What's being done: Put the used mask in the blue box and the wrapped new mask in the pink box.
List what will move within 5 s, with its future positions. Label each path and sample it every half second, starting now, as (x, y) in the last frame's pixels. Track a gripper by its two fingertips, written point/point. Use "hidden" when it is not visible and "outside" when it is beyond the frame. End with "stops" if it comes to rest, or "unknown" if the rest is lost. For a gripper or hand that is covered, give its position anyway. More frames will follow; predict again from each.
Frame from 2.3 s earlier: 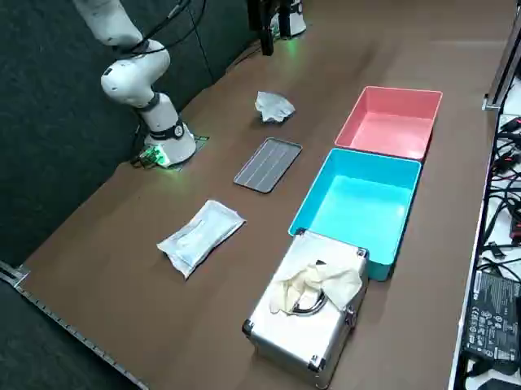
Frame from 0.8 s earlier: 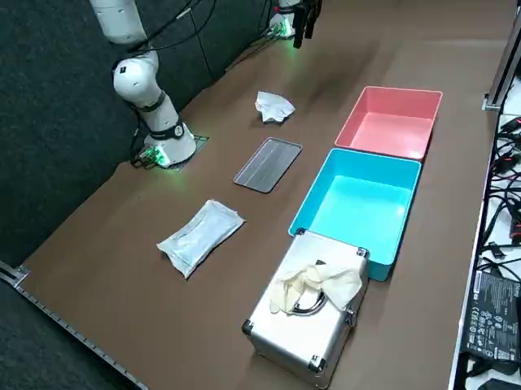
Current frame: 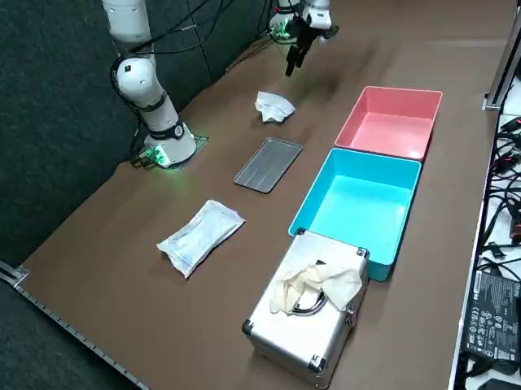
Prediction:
crumpled white used mask: (274, 107) (274, 107) (274, 107) (274, 107) (286, 95) (299, 80) (313, 66) (332, 103) (351, 140) (367, 172) (367, 182)
black two-finger gripper: (288, 76)/(298, 67) (280, 90)/(289, 82) (273, 103)/(280, 95) (273, 106)/(277, 102) (284, 93)/(287, 90) (298, 76)/(301, 73) (312, 60)/(314, 57) (330, 97)/(332, 93) (348, 134)/(350, 129) (361, 163)/(364, 158) (348, 160)/(353, 151)

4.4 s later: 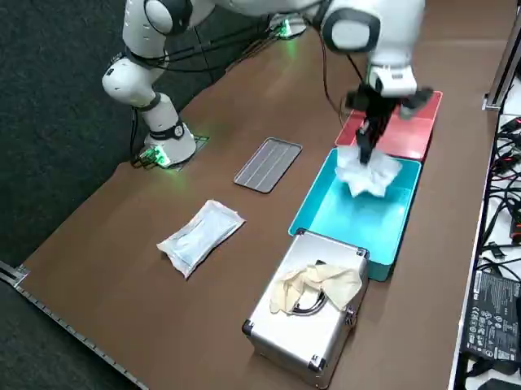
crumpled white used mask: (367, 171) (367, 180) (366, 190) (366, 199) stops
black two-finger gripper: (363, 164)/(366, 159) (350, 160)/(355, 152) (337, 157)/(344, 146) (324, 153)/(333, 139) (276, 158)/(284, 146) (242, 171)/(250, 160) (216, 187)/(224, 178) (199, 199)/(207, 190) (201, 203)/(209, 194) (203, 206)/(210, 197) (204, 209)/(211, 200)

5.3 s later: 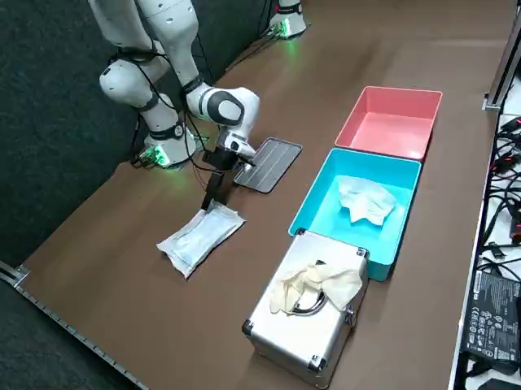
plastic-wrapped new mask: (200, 237) (200, 238) (199, 240) (199, 244) (204, 246) (215, 217) (226, 182) (238, 147) (280, 129) (329, 113) (377, 98)
black two-finger gripper: (204, 210)/(212, 201) (206, 212)/(212, 205) (208, 215)/(212, 210) (208, 215)/(211, 212) (207, 213)/(209, 209) (213, 182)/(216, 179) (221, 146)/(223, 142) (228, 110)/(231, 106) (267, 93)/(269, 89) (312, 80)/(315, 77) (357, 66)/(360, 64)

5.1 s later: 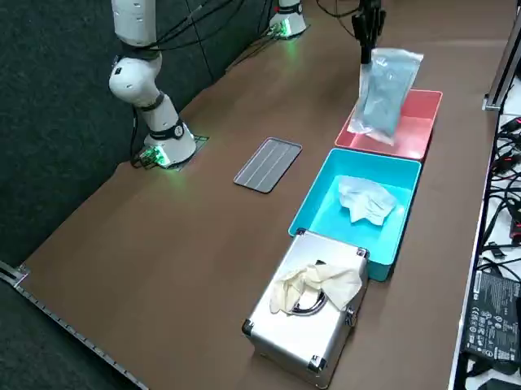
plastic-wrapped new mask: (385, 95) (382, 109) (379, 116) (379, 123) (379, 131) (379, 137) stops
black two-finger gripper: (365, 64)/(367, 62) (362, 82)/(364, 79) (359, 91)/(362, 89) (356, 82)/(363, 78) (352, 69)/(365, 63) (345, 58)/(363, 50) (327, 55)/(343, 44) (308, 53)/(323, 39) (287, 55)/(302, 39) (268, 57)/(286, 38) (260, 54)/(278, 34)

